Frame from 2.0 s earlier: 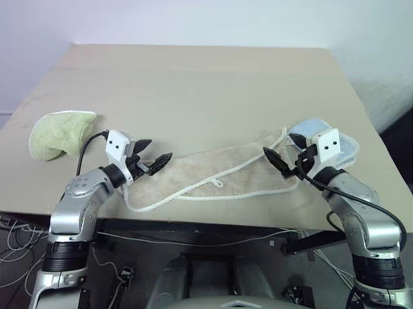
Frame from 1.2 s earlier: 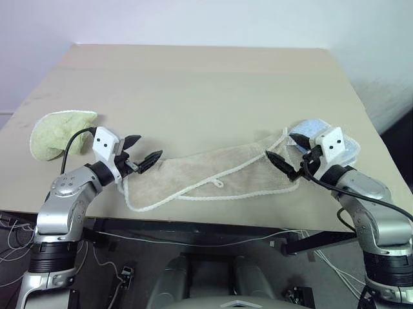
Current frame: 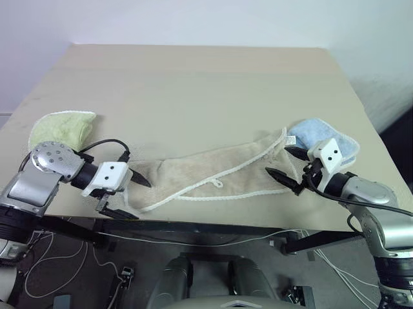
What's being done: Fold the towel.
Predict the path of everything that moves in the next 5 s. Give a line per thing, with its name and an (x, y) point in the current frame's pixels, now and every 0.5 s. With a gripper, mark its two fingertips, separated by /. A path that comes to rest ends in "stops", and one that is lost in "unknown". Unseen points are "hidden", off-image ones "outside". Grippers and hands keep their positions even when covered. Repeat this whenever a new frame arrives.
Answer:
beige towel: (214, 174) (214, 174) (214, 173) (214, 173) (213, 173) (212, 173) (201, 158) (219, 89) (205, 131) (198, 143) (201, 140)
left gripper: (151, 187)/(139, 218) (147, 197)/(139, 212) (147, 191)/(142, 203) (146, 186)/(144, 191) (147, 187)/(145, 191) (148, 191)/(146, 194) (137, 104)/(138, 108) (123, 33)/(125, 36) (116, 116)/(117, 120) (109, 136)/(110, 139) (120, 120)/(121, 123)
right gripper: (284, 147)/(265, 168) (281, 149)/(261, 168) (284, 141)/(265, 163) (287, 131)/(270, 156) (281, 129)/(273, 149) (272, 131)/(274, 137) (285, 114)/(286, 118) (307, 56)/(308, 61) (288, 135)/(289, 140) (280, 156)/(279, 161) (279, 129)/(277, 133)

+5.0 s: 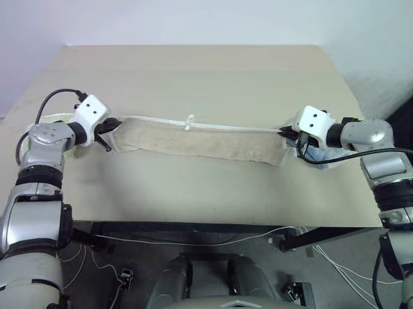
beige towel: (201, 140) (203, 138) (203, 138) (203, 138) (200, 138) (201, 140) (209, 140) (215, 140) (202, 141) (196, 142) (194, 142)
left gripper: (120, 120)/(121, 123) (130, 128)/(132, 131) (112, 113)/(128, 127) (117, 88)/(139, 108) (157, 121)/(169, 145) (163, 127)/(174, 152) (165, 132)/(176, 157) (169, 136)/(181, 160) (175, 139)/(187, 162) (177, 140)/(188, 164) (159, 138)/(176, 151)
right gripper: (279, 129)/(277, 133) (278, 129)/(277, 135) (299, 98)/(281, 126) (261, 153)/(264, 158) (267, 149)/(275, 169) (265, 135)/(270, 158) (279, 139)/(282, 147) (275, 132)/(276, 135) (231, 134)/(230, 139) (212, 135)/(205, 142) (224, 130)/(220, 134)

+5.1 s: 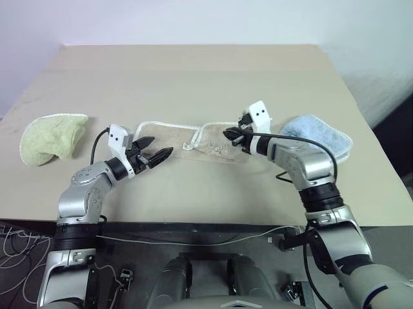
beige towel: (194, 142) (194, 142) (194, 142) (194, 142) (187, 141) (199, 137) (212, 137) (214, 141) stops
left gripper: (155, 138)/(174, 148) (160, 151)/(163, 152) (160, 138)/(159, 145) (151, 138)/(150, 145) (135, 136)/(137, 141) (177, 126)/(180, 129) (220, 133)/(223, 137) (228, 146)/(237, 156) (207, 137)/(223, 153) (172, 118)/(180, 121) (193, 128)/(196, 132)
right gripper: (226, 129)/(223, 133) (220, 140)/(217, 143) (227, 107)/(224, 110) (234, 98)/(232, 102) (236, 101)/(234, 105) (243, 100)/(241, 104) (255, 99)/(253, 102) (265, 100)/(263, 103) (264, 102)/(262, 106) (262, 103)/(260, 106) (260, 104)/(258, 108)

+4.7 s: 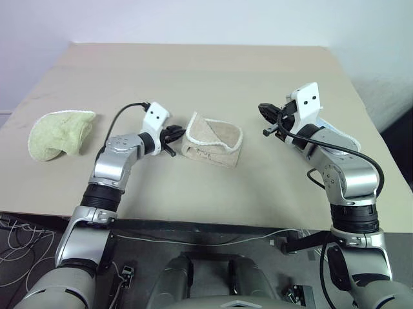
beige towel: (212, 142) (214, 142) (214, 142) (213, 139) (213, 139) (211, 141) (210, 141) (209, 142) (208, 142) (207, 142) (204, 142)
left gripper: (183, 127)/(186, 131) (201, 129)/(203, 132) (221, 134)/(224, 138) (226, 121)/(228, 124) (230, 138)/(233, 141) (237, 147)/(239, 150) (216, 132)/(218, 135) (203, 125)/(204, 128) (179, 124)/(180, 126) (169, 127)/(169, 130) (173, 130)/(174, 132)
right gripper: (260, 104)/(258, 107) (261, 105)/(259, 108) (260, 106)/(258, 109) (247, 115)/(245, 118) (249, 116)/(247, 118) (255, 114)/(253, 117) (231, 127)/(229, 130) (223, 135)/(221, 138) (227, 138)/(227, 141) (223, 141)/(225, 146) (217, 141)/(219, 146)

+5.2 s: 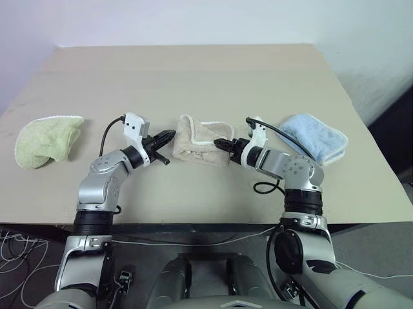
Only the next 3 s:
beige towel: (203, 142) (238, 138) (281, 133) (324, 129) (321, 127) (316, 126) (330, 130)
left gripper: (174, 131)/(176, 133) (178, 132)/(180, 135) (184, 134)/(186, 136) (190, 135)/(192, 138) (195, 137)/(196, 139) (186, 133)/(187, 136) (172, 138)/(173, 140)
right gripper: (214, 141)/(216, 146) (250, 144)/(252, 149) (291, 146)/(293, 151) (332, 147)/(334, 153) (348, 126)/(349, 142) (352, 94)/(312, 105) (259, 124)/(236, 136)

